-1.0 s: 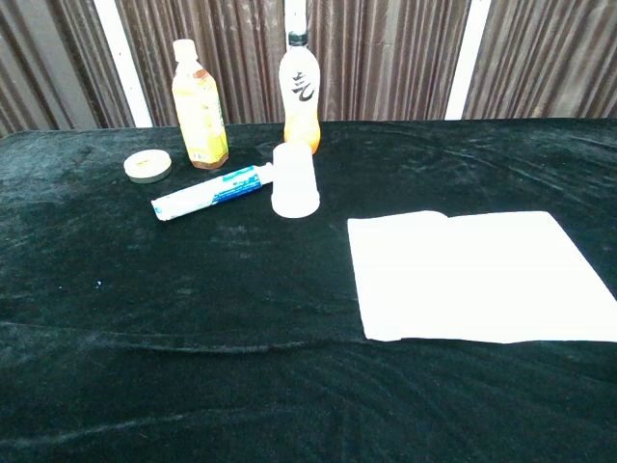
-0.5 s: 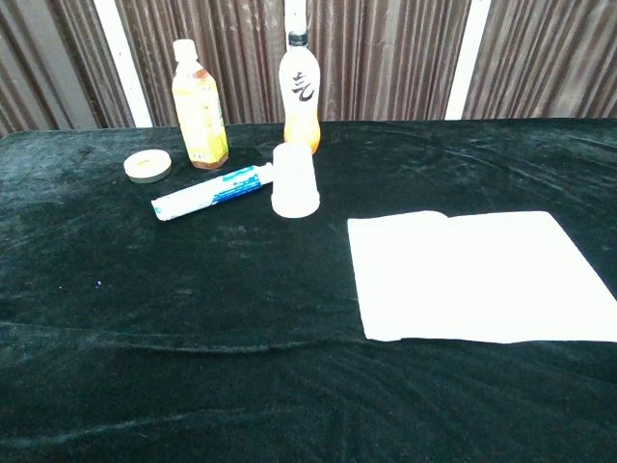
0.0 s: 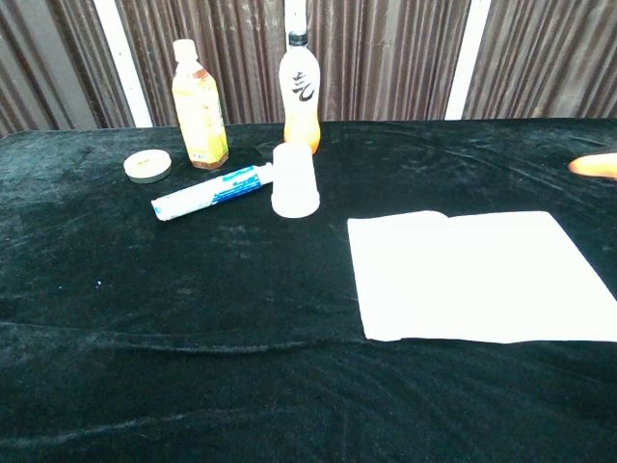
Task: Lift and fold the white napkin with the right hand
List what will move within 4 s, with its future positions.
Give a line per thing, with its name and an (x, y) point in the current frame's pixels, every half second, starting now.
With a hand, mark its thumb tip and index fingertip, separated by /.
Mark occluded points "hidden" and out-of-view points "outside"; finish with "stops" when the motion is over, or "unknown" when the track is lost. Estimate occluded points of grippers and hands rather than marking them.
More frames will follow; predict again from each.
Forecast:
white napkin: (474, 278) (474, 278) (474, 278) (474, 278) (477, 272) (484, 260) (510, 232) (544, 223) (544, 248)
right robot hand: (615, 294)/(571, 167) (441, 331)/(405, 208) (423, 349)/(395, 243) (421, 352)/(405, 257) (418, 331)/(410, 248) (424, 302)/(415, 229) (474, 239)/(454, 161) (580, 246)/(556, 138) (606, 263)/(593, 146)

